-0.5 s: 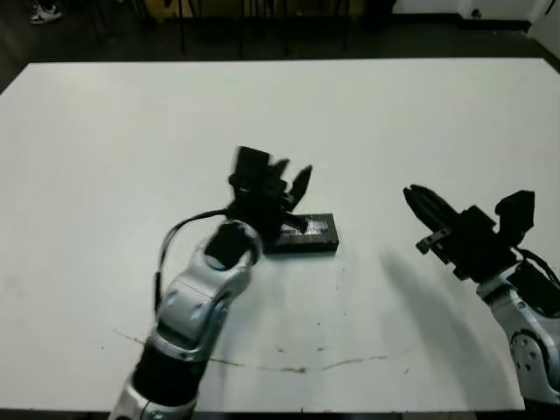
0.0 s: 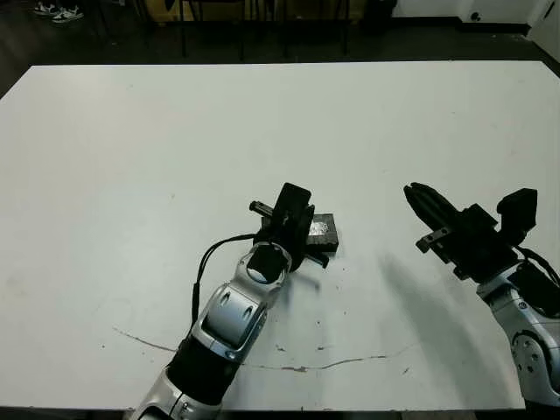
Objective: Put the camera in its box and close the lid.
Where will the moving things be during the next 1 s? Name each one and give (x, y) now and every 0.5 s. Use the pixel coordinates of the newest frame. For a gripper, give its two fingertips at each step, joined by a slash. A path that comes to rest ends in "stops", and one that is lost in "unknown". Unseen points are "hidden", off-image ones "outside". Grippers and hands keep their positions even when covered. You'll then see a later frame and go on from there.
left gripper: (299, 215)/(310, 218) (290, 219)/(301, 218) (204, 117)/(212, 116)
right gripper: (405, 187)/(413, 184) (403, 189)/(411, 185) (395, 181)/(403, 178)

